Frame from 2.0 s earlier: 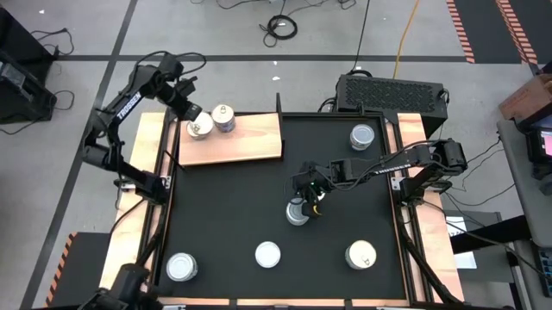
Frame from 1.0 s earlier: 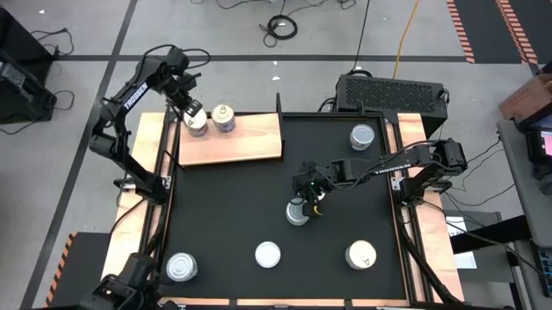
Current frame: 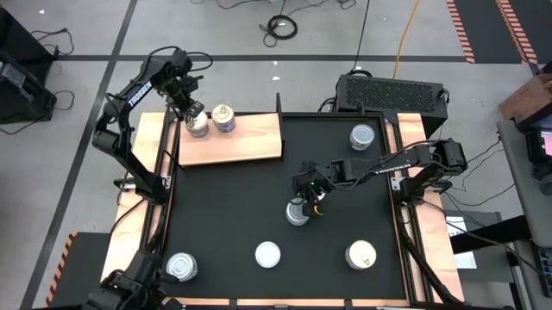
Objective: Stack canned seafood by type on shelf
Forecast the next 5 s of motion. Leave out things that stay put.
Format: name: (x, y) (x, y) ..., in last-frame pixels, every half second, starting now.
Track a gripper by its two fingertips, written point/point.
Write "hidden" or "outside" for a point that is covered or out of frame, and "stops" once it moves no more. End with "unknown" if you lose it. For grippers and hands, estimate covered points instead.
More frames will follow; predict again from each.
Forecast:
left gripper: (186, 126)/(205, 115) (185, 125)/(207, 113) (188, 121)/(210, 108) (210, 163)/(227, 153) (233, 205)/(244, 197) (231, 247)/(246, 241) (206, 266)/(220, 256) (233, 256)/(248, 242) (255, 237)/(267, 222) (239, 220)/(248, 210) (231, 208)/(235, 201)
right gripper: (307, 206)/(299, 193) (307, 206)/(299, 193) (307, 206)/(299, 193) (305, 213)/(296, 198) (304, 220)/(293, 203) stops

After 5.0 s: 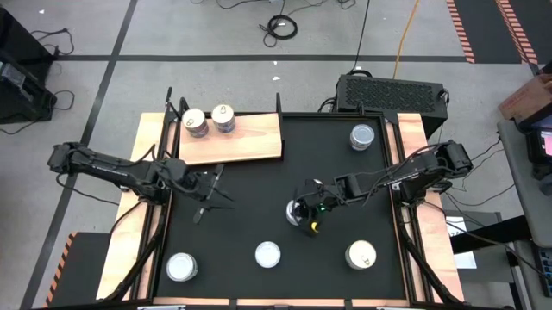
gold pull-tab can: (314, 191) (314, 191) (314, 191) (313, 191) (313, 191) (301, 186) (294, 184) (293, 184) (289, 186) (285, 187) (273, 188)
left gripper: (231, 208)/(235, 201) (235, 208)/(237, 201) (235, 208)/(238, 201) (235, 208)/(237, 202) (235, 209)/(237, 202) (243, 195)/(244, 189) (249, 189)/(249, 183) stops
right gripper: (304, 223)/(292, 203) (310, 205)/(300, 187) (315, 196)/(304, 178) (317, 201)/(307, 180) (320, 201)/(310, 180) (308, 197)/(301, 176) (299, 196)/(294, 174) (295, 196)/(292, 174) (292, 197)/(289, 175) (289, 198)/(286, 176) (285, 201)/(281, 179)

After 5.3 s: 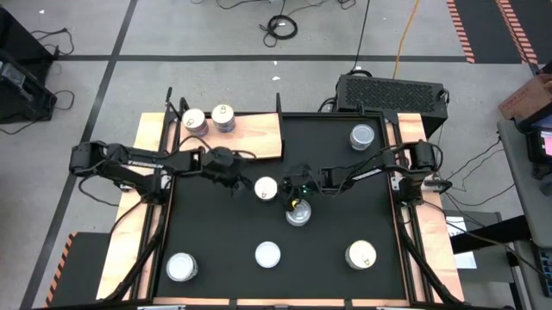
left gripper: (245, 191)/(254, 183) (248, 192)/(258, 183) (251, 193)/(262, 182) (254, 195)/(267, 181) (256, 196)/(268, 181) (255, 198)/(269, 182) (253, 202)/(268, 188) (256, 202)/(272, 187) stops
right gripper: (282, 202)/(278, 182) (289, 206)/(283, 186) (295, 209)/(287, 190) (302, 212)/(292, 194) stops

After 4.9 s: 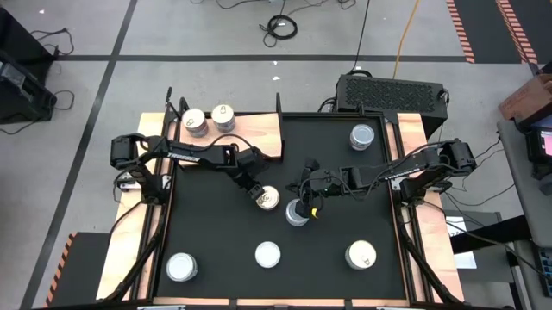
gold pull-tab can: (267, 198) (267, 199) (266, 201) (266, 201) (266, 199) (258, 182) (247, 158) (240, 145) stops
left gripper: (257, 204)/(273, 189) (256, 204)/(272, 189) (255, 204)/(271, 190) (254, 204)/(270, 190) (254, 202)/(271, 188) (247, 186)/(263, 171) (237, 162)/(251, 147) (231, 150)/(244, 134) (230, 151)/(245, 134) (231, 152)/(247, 137) (232, 155)/(249, 143)

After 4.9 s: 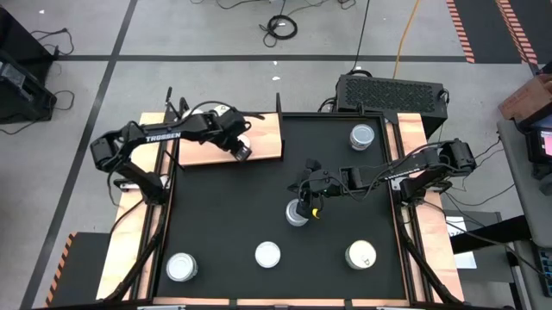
gold pull-tab can: (239, 146) (238, 146) hidden hidden (198, 149) stops
left gripper: (232, 155)/(249, 143) (230, 155)/(248, 143) (217, 156)/(234, 144) (206, 157)/(222, 144) (196, 157)/(213, 145) (197, 159)/(213, 146) (204, 162)/(221, 149) (220, 180)/(233, 169) (243, 216)/(248, 209) (244, 224)/(248, 216) (245, 224)/(247, 216)
right gripper: (304, 213)/(294, 195) (304, 213)/(294, 195) (304, 213)/(294, 195) (304, 213)/(294, 195) (304, 213)/(294, 195) (304, 214)/(294, 196) (304, 214)/(294, 196) (306, 226)/(297, 209) (318, 250)/(308, 235) (347, 256)/(335, 242) (361, 265)/(347, 250)

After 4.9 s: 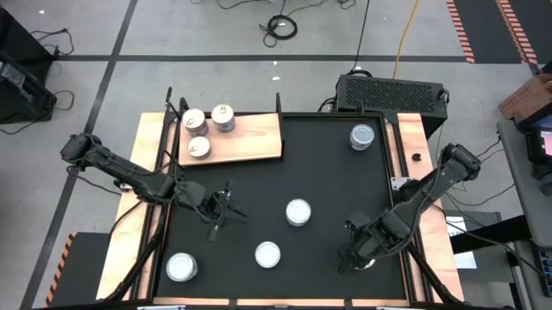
gold pull-tab can: (361, 255) (361, 255) (361, 255) (361, 255) (360, 255) (358, 257) (356, 258) (353, 257) (349, 252) (341, 245) (329, 238)
right gripper: (361, 265)/(347, 250) (362, 266)/(347, 250) (362, 266)/(347, 249) (364, 268)/(348, 247) (361, 269)/(352, 244) (360, 270)/(352, 245) (358, 271)/(353, 246) (357, 270)/(351, 245) (354, 265)/(349, 240) (347, 258)/(343, 233) (335, 251)/(332, 226)

